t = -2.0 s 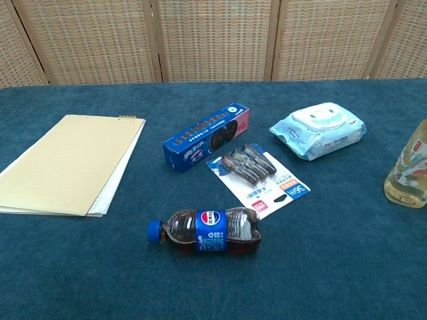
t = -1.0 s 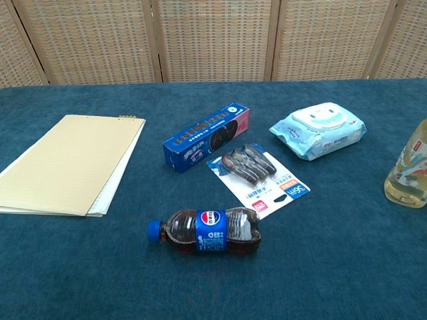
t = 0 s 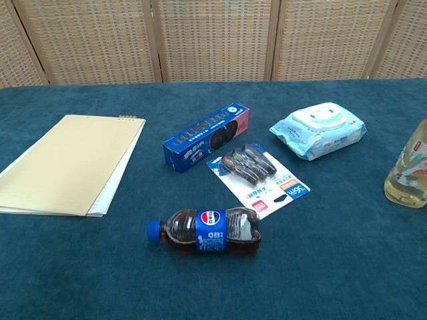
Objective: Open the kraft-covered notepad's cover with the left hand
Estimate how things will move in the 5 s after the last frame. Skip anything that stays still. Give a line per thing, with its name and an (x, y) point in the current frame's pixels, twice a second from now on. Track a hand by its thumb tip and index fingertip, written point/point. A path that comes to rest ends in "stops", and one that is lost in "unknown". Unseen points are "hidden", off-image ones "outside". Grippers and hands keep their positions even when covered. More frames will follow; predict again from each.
kraft-covered spiral notepad: (72, 166) (72, 166) (72, 166) (72, 166) (72, 166) (72, 166) (75, 161) (76, 160) (78, 158) (81, 154) (85, 150)
left robot hand: outside (2, 197)/(25, 145) (7, 205)/(35, 154) (11, 209)/(38, 160) (13, 210)/(41, 162) (16, 210)/(43, 163) (20, 203)/(44, 162) (24, 200)/(47, 159) (28, 196)/(49, 159) (33, 187)/(57, 157) (38, 176)/(63, 151)

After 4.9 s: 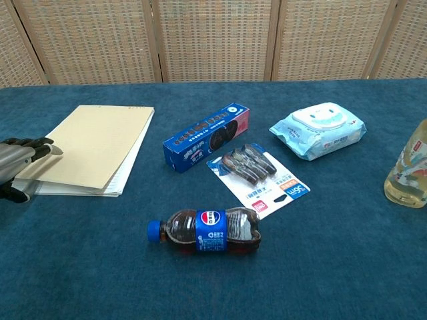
kraft-covered spiral notepad: (85, 151) (86, 149) (85, 149) (84, 150) (83, 151) (82, 151) (77, 157) (69, 167) (64, 176) (60, 189) (56, 205)
left robot hand: (37, 179)/(63, 153) (38, 169)/(63, 146) (37, 161)/(60, 138) (34, 149)/(50, 136) (30, 139)/(44, 133) (26, 132)/(40, 125) (21, 135)/(37, 127) (16, 143)/(33, 137) (10, 153)/(29, 145) (3, 167)/(22, 159) (0, 183)/(11, 174)

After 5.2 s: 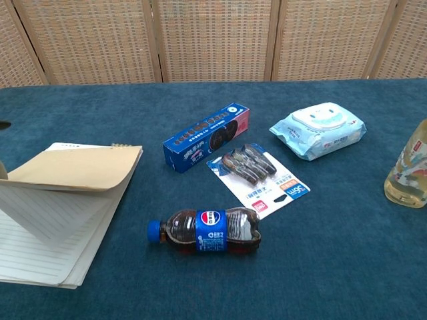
kraft-covered spiral notepad: (54, 211) (52, 229) (53, 241) (54, 248) (53, 243) (52, 224) (56, 197) (64, 176) (71, 167) (73, 169) (78, 174)
left robot hand: (0, 189)/(7, 181) (0, 208)/(0, 199) (0, 220)/(0, 210) outside outside (0, 117)/(3, 101) (5, 71)/(16, 54) (20, 47)/(32, 31) (37, 32)/(47, 18) (54, 35)/(62, 21) (73, 47)/(81, 27)

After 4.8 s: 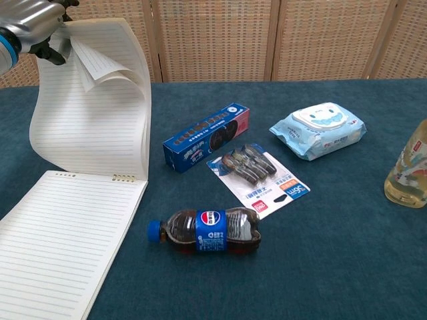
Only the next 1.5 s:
kraft-covered spiral notepad: (75, 173) (83, 175) (87, 199) (87, 199)
left robot hand: (67, 41)/(73, 27) (81, 57)/(93, 29) (79, 61)/(89, 18) (47, 77)/(62, 27)

